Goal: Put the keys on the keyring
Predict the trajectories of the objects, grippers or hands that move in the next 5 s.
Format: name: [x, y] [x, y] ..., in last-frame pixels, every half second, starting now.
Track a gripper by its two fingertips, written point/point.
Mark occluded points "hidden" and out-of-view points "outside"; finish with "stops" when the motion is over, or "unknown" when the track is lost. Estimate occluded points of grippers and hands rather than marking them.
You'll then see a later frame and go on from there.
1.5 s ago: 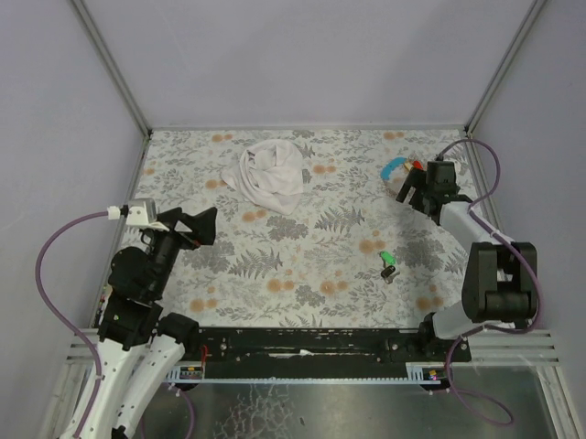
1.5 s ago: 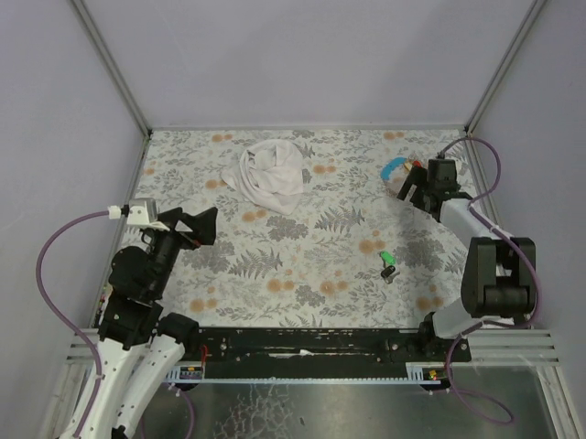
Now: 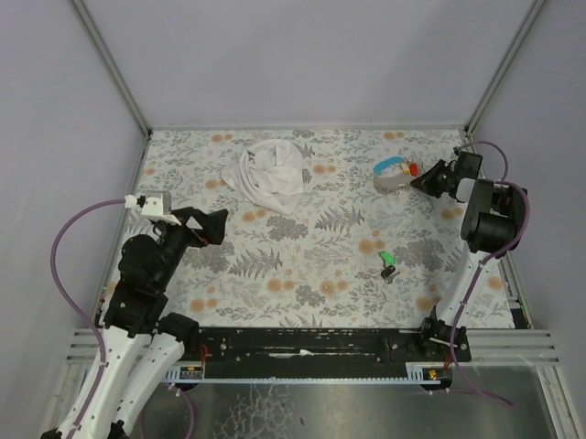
large keyring with blue handle: [396, 175] [346, 198] [313, 218] [302, 227] [303, 234] [300, 235] [298, 237] [297, 242] [299, 246] hidden hidden
robot's left gripper: [197, 207]/[228, 210] [223, 214]/[250, 214] [245, 235]/[264, 229] [252, 241]/[267, 237] [256, 237]/[271, 239] [274, 238]/[281, 244] [283, 240]/[288, 244] [281, 241]/[282, 243] [282, 245]/[282, 246] [281, 238]/[282, 239] [297, 237]/[298, 238]
robot's right gripper: [412, 183]/[412, 184] [369, 200]/[369, 200] [327, 211]/[328, 211] [312, 218]/[313, 218] [316, 222]/[316, 222] [314, 225]/[315, 225] [310, 227]/[311, 226] [317, 231]/[317, 231] [316, 232]/[318, 230] [316, 235]/[329, 216] [325, 234]/[344, 218]

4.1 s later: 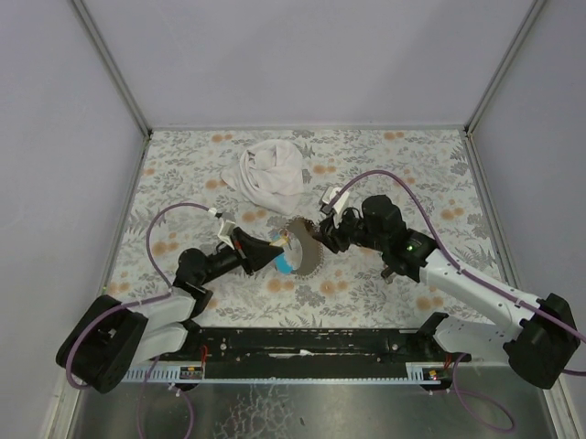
robot's left gripper: [282, 245]/[283, 246] [285, 241]/[286, 242] [296, 240]/[297, 241] [289, 257]/[290, 258] [292, 264]/[293, 266] stops
robot's right gripper: [313, 235]/[319, 224] [317, 237]/[330, 219] [330, 236]/[350, 221] [327, 243]/[344, 229] [309, 245]/[319, 233] [305, 252]/[313, 242] [303, 255]/[308, 248] [312, 245]/[315, 242] [312, 246]/[314, 244] [313, 249]/[315, 246] [322, 238]/[326, 235]

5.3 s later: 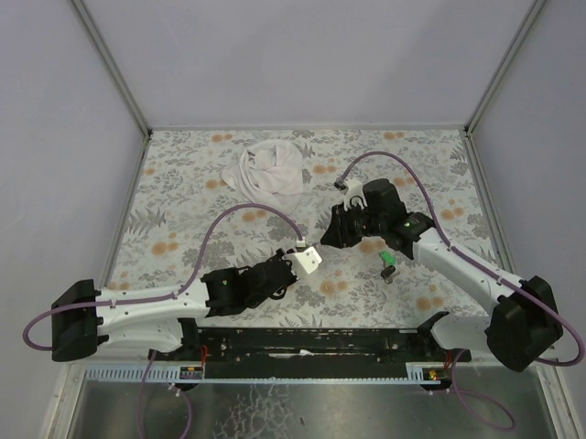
robot's left gripper: [291, 263]/[292, 264] [292, 262]/[293, 264] [291, 263]/[292, 265] [290, 263]/[292, 266] [276, 255]/[290, 267] [274, 235]/[287, 245] [289, 241]/[296, 248] [304, 238]/[307, 243] [306, 249]/[307, 251] [300, 243]/[302, 248] [295, 236]/[298, 242]
robot's right gripper: [321, 241]/[325, 239] [317, 244]/[319, 243] [316, 246]/[317, 246] [316, 246]/[316, 246] [315, 243]/[315, 243] [316, 241]/[316, 241] [312, 238]/[312, 238] [310, 239]/[310, 239] [310, 238]/[310, 238] [308, 236]/[308, 236] [305, 237]/[305, 237]

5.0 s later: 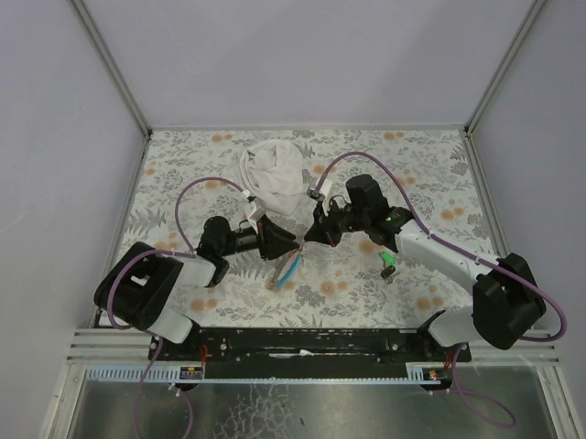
robot's left gripper: [296, 236]/[298, 242] [299, 237]/[301, 243] [301, 241]/[301, 243] [299, 241]/[299, 241] [301, 238]/[301, 238] [304, 243]/[304, 243] [306, 248]/[306, 248] [306, 248]/[306, 248] [296, 242]/[299, 248] [293, 235]/[297, 248] [297, 244]/[299, 249]
robot's right gripper: [305, 237]/[305, 237] [303, 240]/[303, 240] [301, 243]/[301, 243] [301, 241]/[301, 241] [306, 250]/[308, 237] [307, 252]/[308, 239] [307, 251]/[307, 244] stops

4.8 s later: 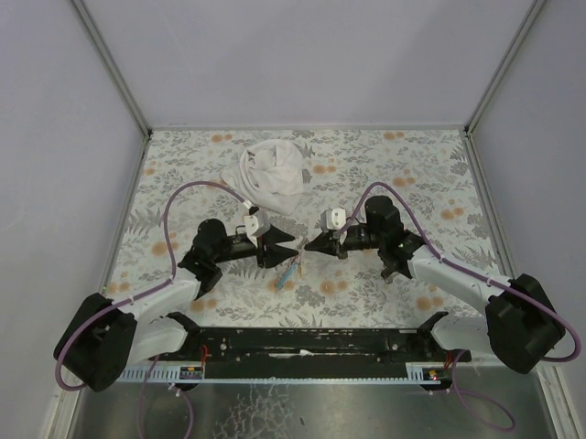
robot's left gripper: [296, 239]/[299, 250] [299, 247]/[300, 251] stops
robot's right gripper: [305, 247]/[305, 247] [305, 249]/[305, 249] [304, 251]/[304, 251] [304, 251]/[304, 251] [304, 250]/[304, 250] [315, 244]/[323, 219] [339, 222]/[367, 210] [363, 248]/[391, 249] [377, 272]/[396, 275] [379, 274]/[388, 275] [385, 278]/[385, 278]

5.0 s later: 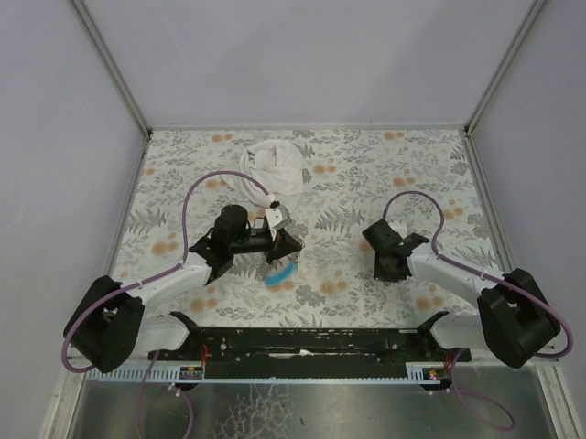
key with black tag: [388, 273] [371, 275] [351, 264] hidden hidden hidden hidden hidden hidden hidden hidden
robot's right gripper: [385, 278]/[385, 278] [370, 280]/[370, 280] [348, 267]/[348, 267] [343, 257]/[348, 255] [345, 264]/[351, 261] [343, 263]/[348, 261] [343, 264]/[347, 262] [344, 262]/[347, 260] [343, 261]/[346, 259] stops

